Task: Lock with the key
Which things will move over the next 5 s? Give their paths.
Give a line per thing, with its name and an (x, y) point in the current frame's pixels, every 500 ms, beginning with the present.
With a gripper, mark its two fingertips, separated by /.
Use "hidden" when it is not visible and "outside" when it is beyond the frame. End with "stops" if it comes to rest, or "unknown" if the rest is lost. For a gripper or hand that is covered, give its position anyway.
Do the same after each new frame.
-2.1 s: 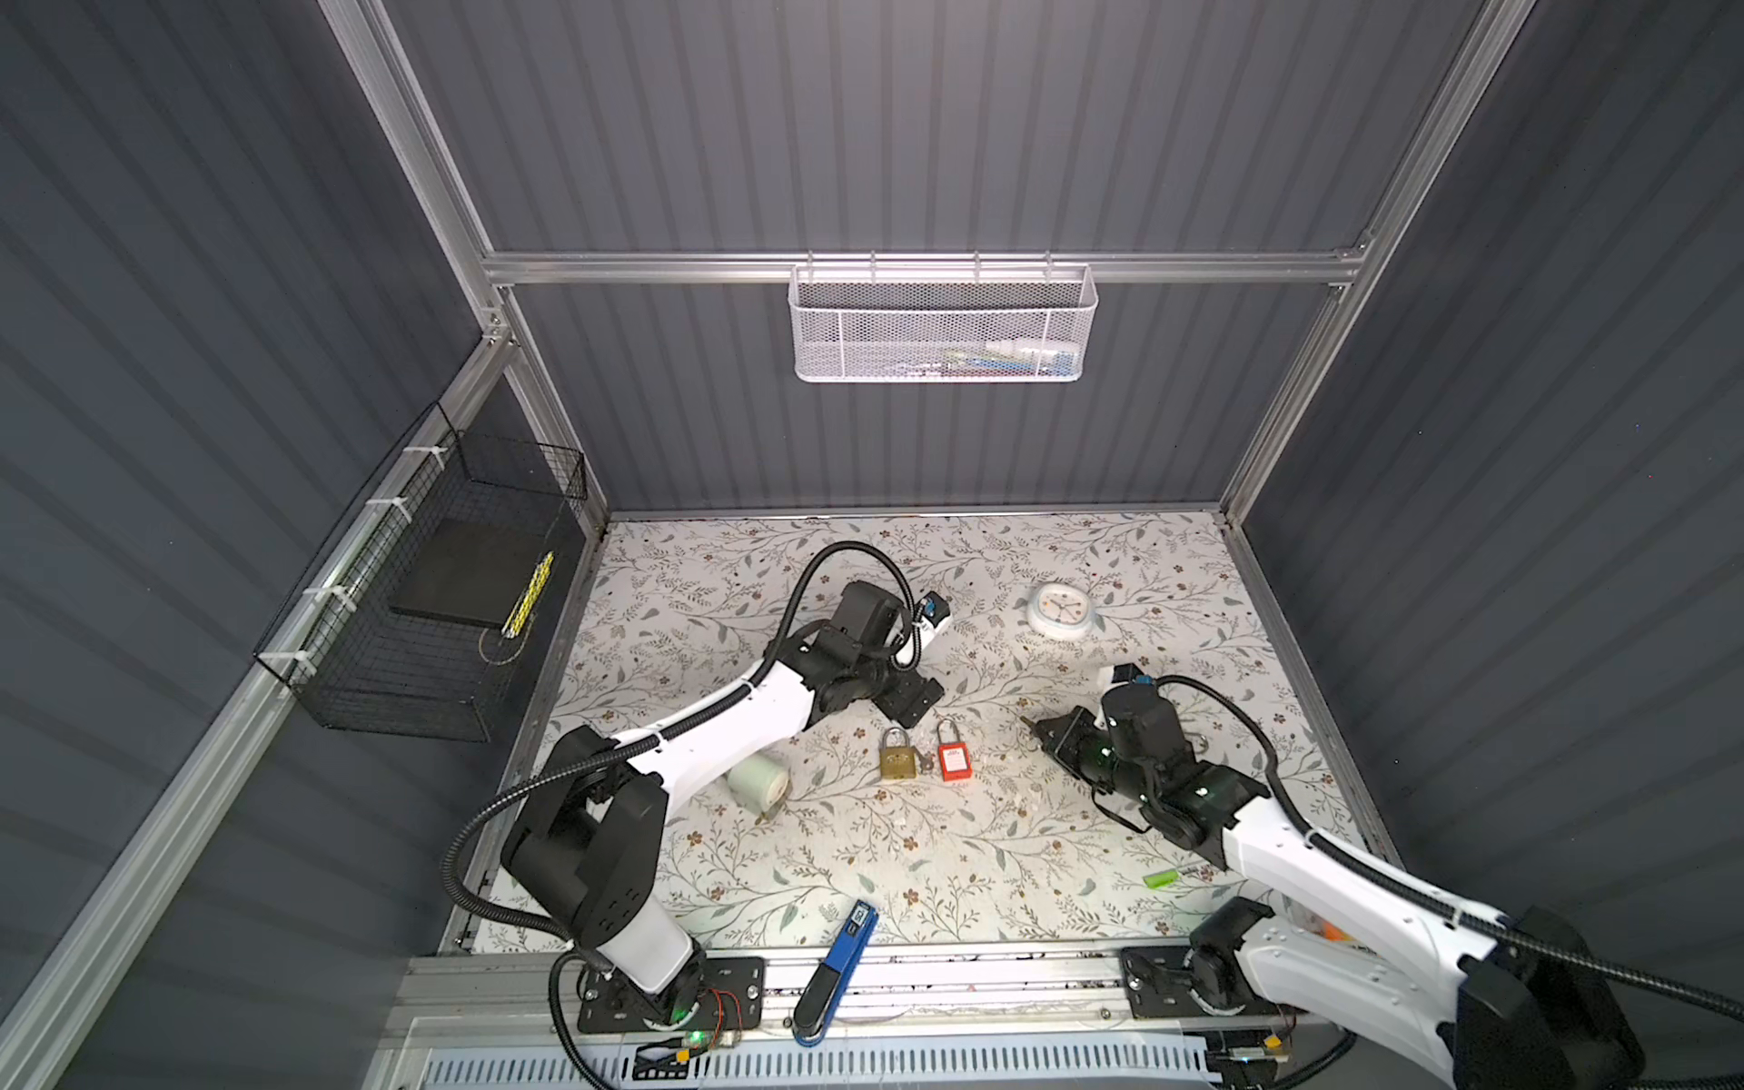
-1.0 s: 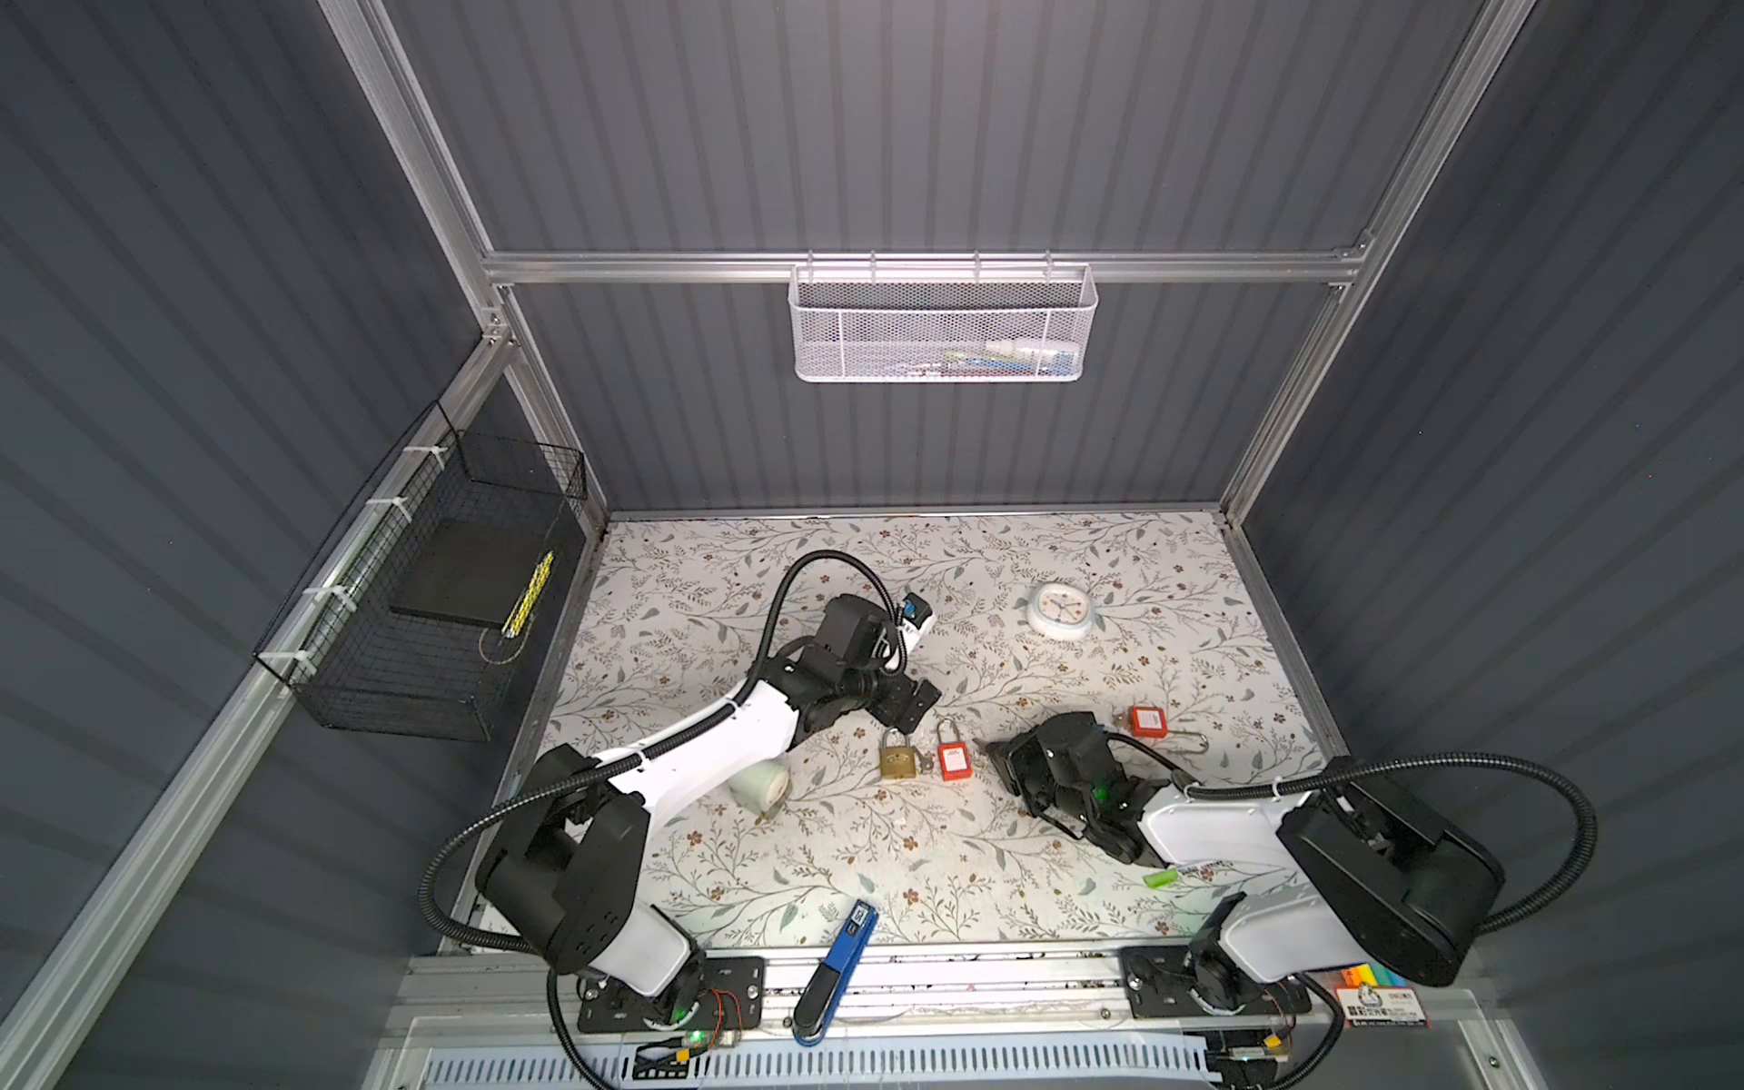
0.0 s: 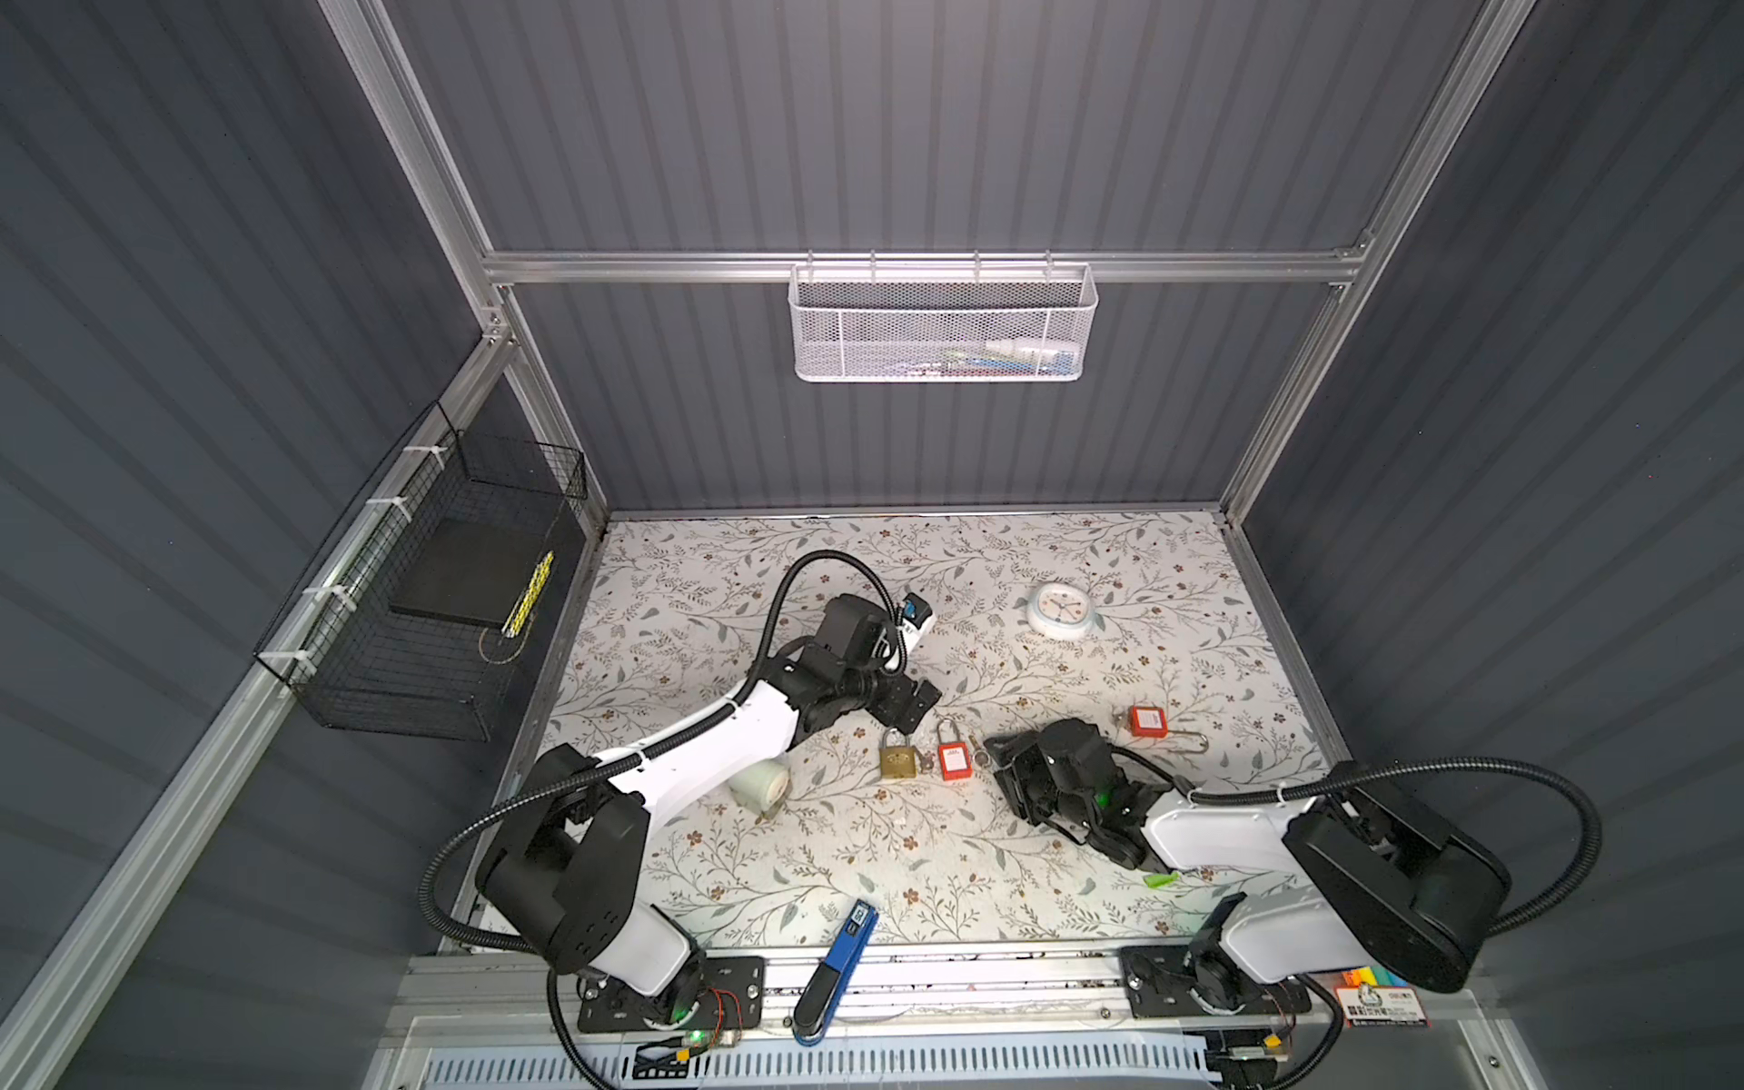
red padlock: (1155, 722) hidden (1155, 722) (1155, 722) (1155, 722) (1122, 706) (1110, 707) (1107, 712) (1109, 714) hidden (973, 651)
robot's left gripper: (890, 658)/(938, 697) (894, 659)/(941, 698) (896, 660)/(944, 700) (896, 658)/(944, 698) (894, 659)/(942, 700) (893, 658)/(942, 698) (895, 659)/(943, 699) (894, 660)/(943, 699) (887, 657)/(941, 687) (892, 645)/(938, 649) (908, 645)/(946, 644)
robot's right gripper: (987, 739)/(995, 767) (1069, 674)/(1092, 708) (1137, 679)/(1175, 718) (1151, 693)/(1188, 736) (1157, 691)/(1193, 734) (1106, 660)/(1142, 693) (1096, 692)/(1143, 712) (1087, 710)/(1127, 724) (1093, 714)/(1118, 721) (1030, 671)/(1053, 670) (972, 681)/(992, 675)

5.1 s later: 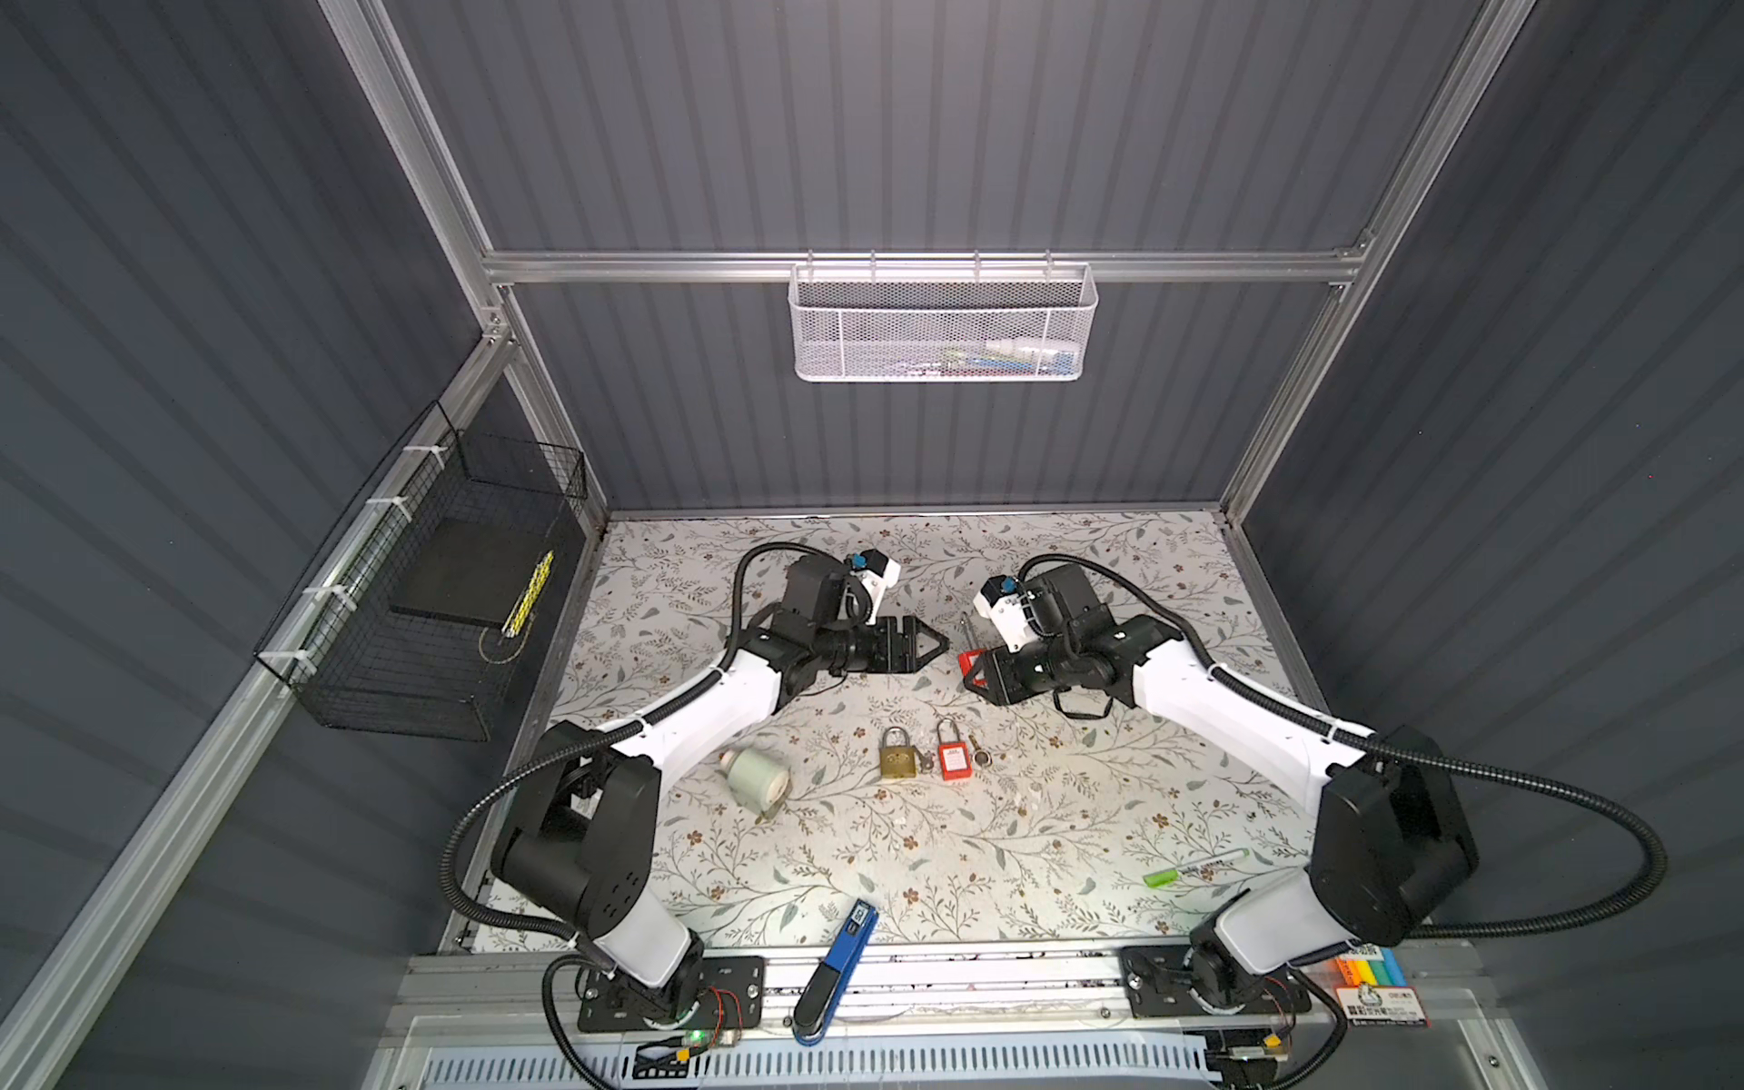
red padlock: (973, 651) (956, 655) (939, 658) (932, 638) (935, 582) (924, 556) (910, 537) (910, 536) (908, 534) (912, 532) (904, 551)
small metal key: hidden hidden hidden hidden (960, 617) (951, 588) (938, 569) (940, 567) hidden hidden hidden
robot's left gripper: (910, 646)/(947, 644) (921, 650)/(944, 648) (931, 648)/(940, 647) (932, 634)/(940, 632) (931, 576)/(938, 573) (913, 557)/(919, 553) (904, 533)/(908, 528) (906, 531)/(909, 526) (907, 530)/(911, 525) (894, 537)/(906, 520) (863, 528)/(874, 509)
robot's right gripper: (966, 679)/(986, 672) (934, 676)/(954, 667) (928, 674)/(947, 663) (931, 657)/(963, 638) (980, 614)/(1008, 616) (967, 581)/(980, 592) (946, 576)/(952, 587) (932, 546)/(932, 557) (918, 543)/(916, 547) (922, 543)/(921, 547) (916, 565)/(914, 568)

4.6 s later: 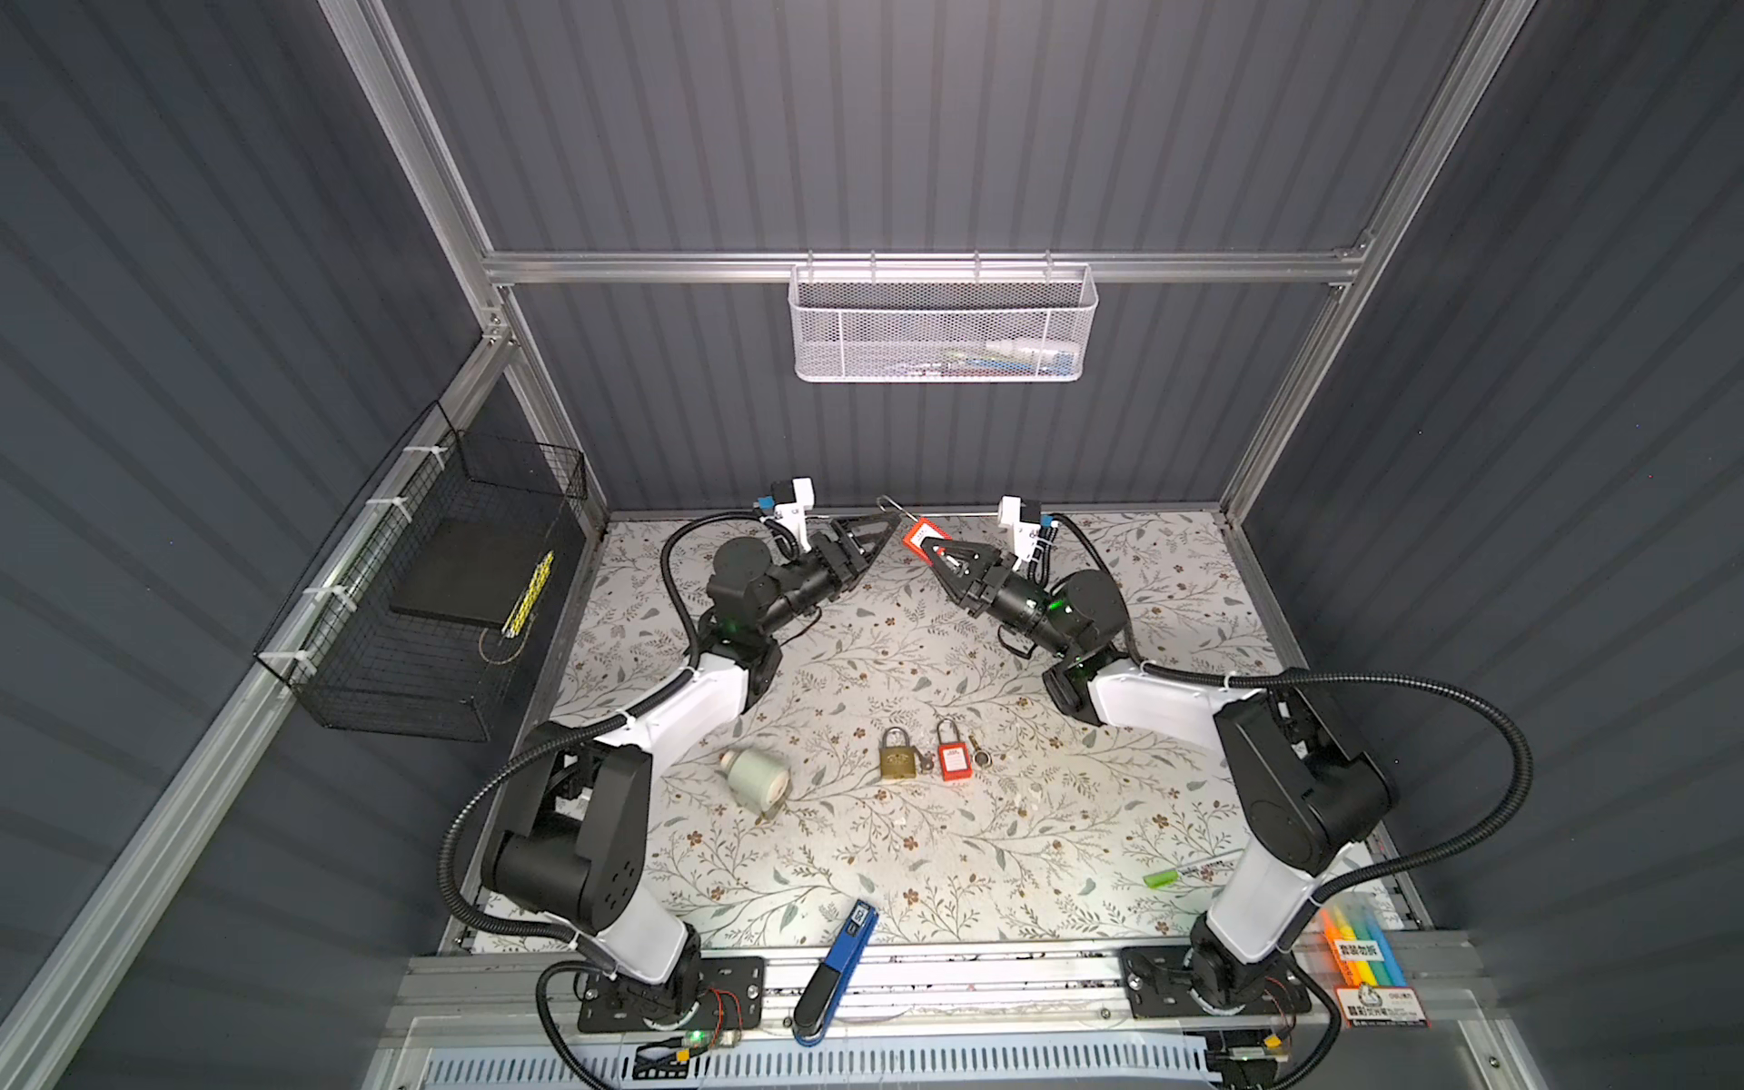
red padlock: (913, 531) (902, 556) (902, 556) (901, 554) (896, 547) (893, 545) (891, 545) (887, 552) stops
robot's right gripper: (923, 545)/(922, 549) (912, 568)/(911, 571) (913, 567)/(912, 570) (912, 569)/(911, 572) (905, 559)/(903, 562) (904, 557)/(901, 559) (903, 560)/(901, 562) (897, 567)/(896, 570) (890, 570)/(888, 573) (907, 573)/(904, 581) (921, 571)/(919, 581)

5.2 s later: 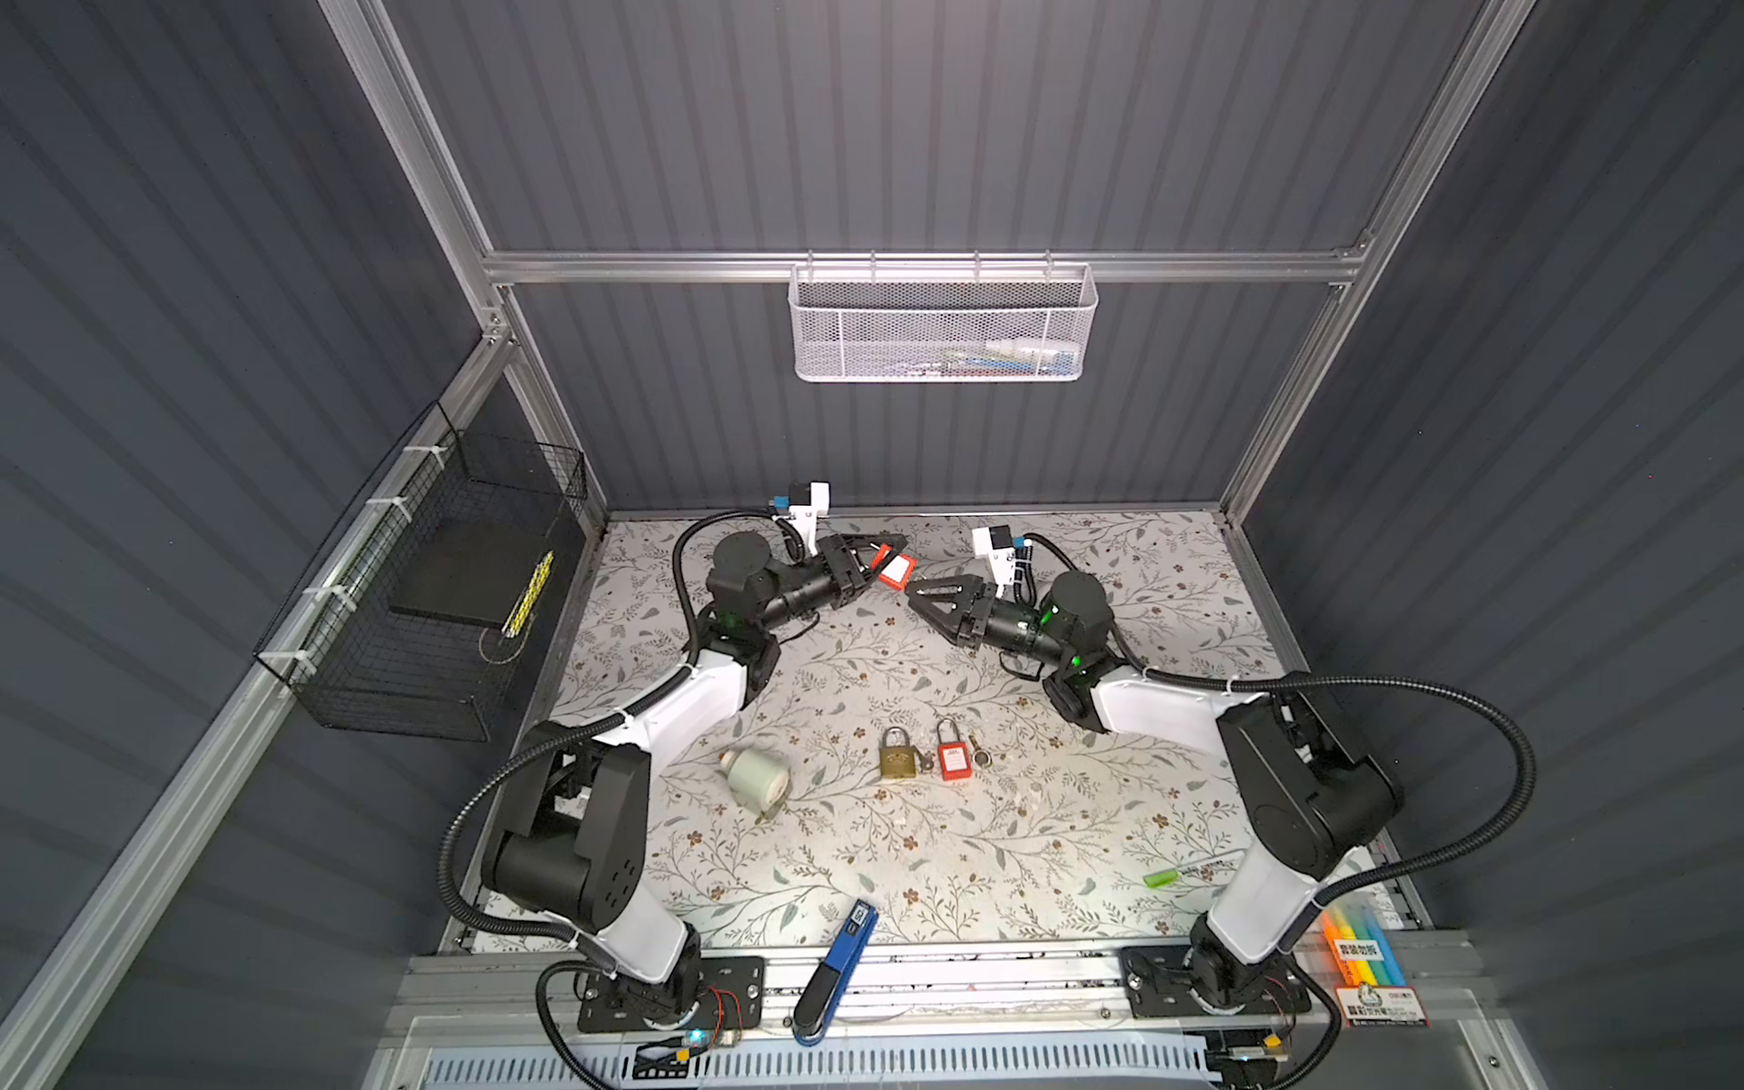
red padlock: (886, 561) (886, 561) (886, 561) (886, 561) (885, 561) (884, 561) (892, 572) (945, 652) (990, 720) (999, 728) (1007, 735)
small metal key: (916, 586) (921, 583) (921, 583) (919, 583) (925, 587) (960, 605) (999, 610) (1045, 615) (1074, 626) stops
robot's left gripper: (903, 545)/(906, 540) (903, 547)/(906, 542) (903, 547)/(906, 542) (903, 547)/(906, 542) (903, 547)/(906, 542) (913, 556)/(916, 551) (900, 549)/(904, 545) (972, 659)/(980, 655) (1026, 715)/(1035, 713) (1031, 726)/(1040, 723) (1028, 734)/(1038, 731)
robot's right gripper: (908, 591)/(911, 601) (933, 609)/(943, 613) (946, 585)/(948, 590) (921, 579)/(921, 581) (918, 581)/(918, 581) (958, 610)/(958, 610) (1000, 609)/(1000, 609) (1056, 616)/(1056, 616) (1081, 627)/(1081, 627) stops

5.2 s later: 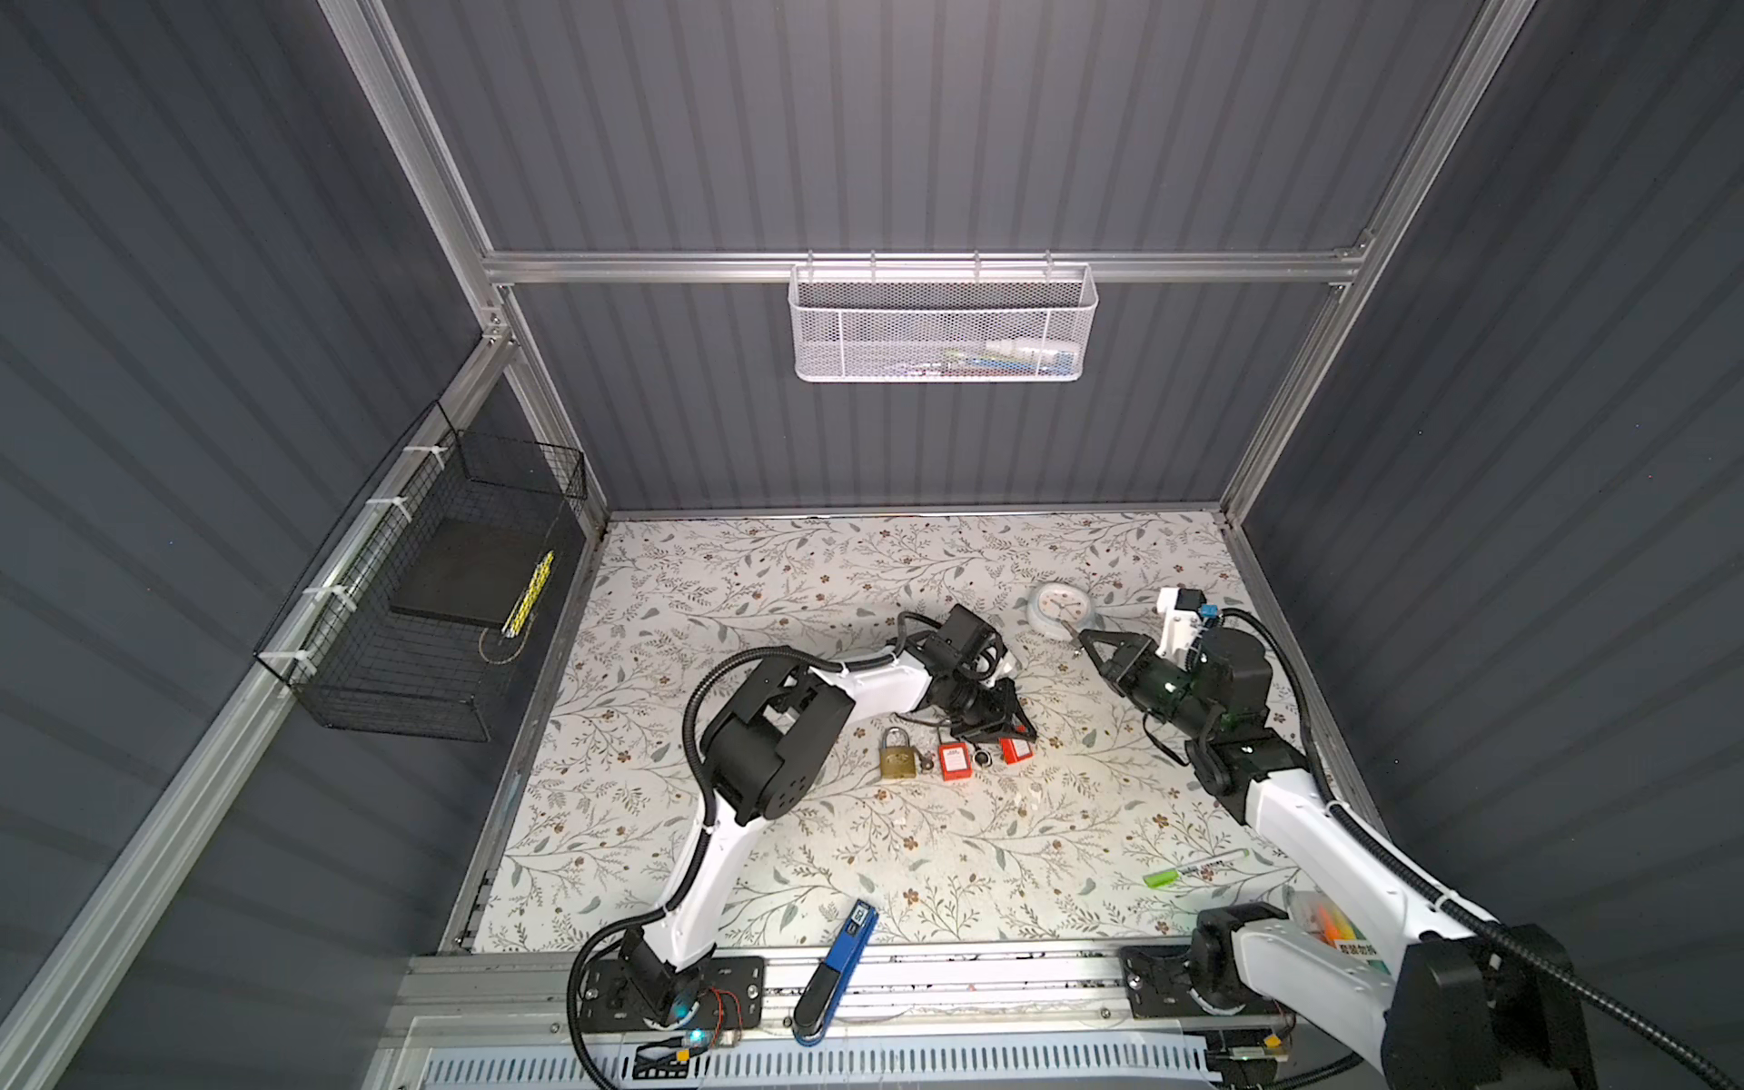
robot's left gripper: (1025, 740)/(1035, 737) (1021, 742)/(1039, 736) (1016, 738)/(1042, 731) (1002, 736)/(1031, 731) (997, 717)/(1028, 714) (1007, 723)/(1036, 718) stops

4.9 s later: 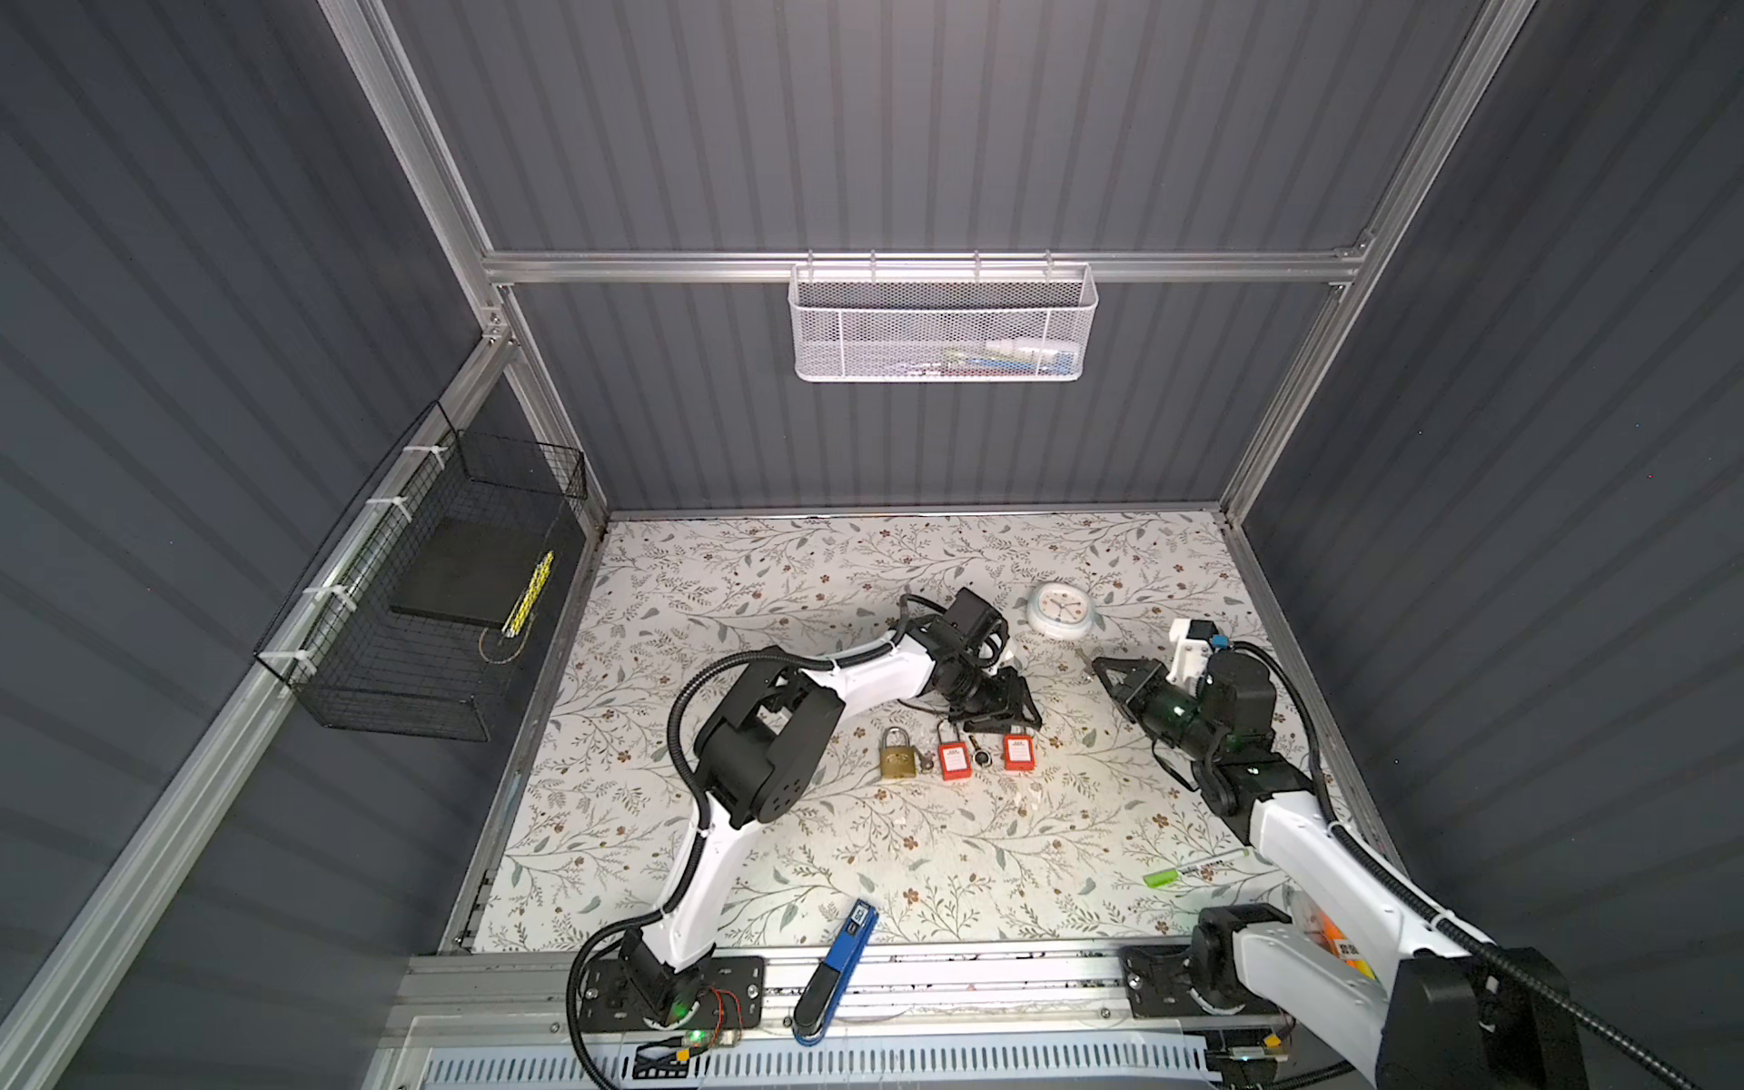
small metal key: (1090, 662) (1090, 668) (1072, 707) (1052, 730) stops
robot's left gripper: (1013, 731)/(1041, 725) (1011, 733)/(1039, 727) (989, 679)/(1017, 671) (973, 669)/(1000, 660) (973, 669)/(1000, 661) (966, 667)/(996, 657) (852, 601)/(912, 597) (709, 582)/(786, 586) (692, 660)/(761, 663) (682, 686)/(748, 685) (679, 663)/(745, 658)
robot's right gripper: (1097, 661)/(1097, 662) (1097, 666)/(1097, 667) (1090, 710)/(1090, 711) (1062, 730)/(1062, 730) (1059, 741)/(1059, 741) (1069, 730)/(1083, 754) (1107, 666)/(1155, 692) (1145, 650)/(1215, 662) (1148, 645)/(1217, 656) stops

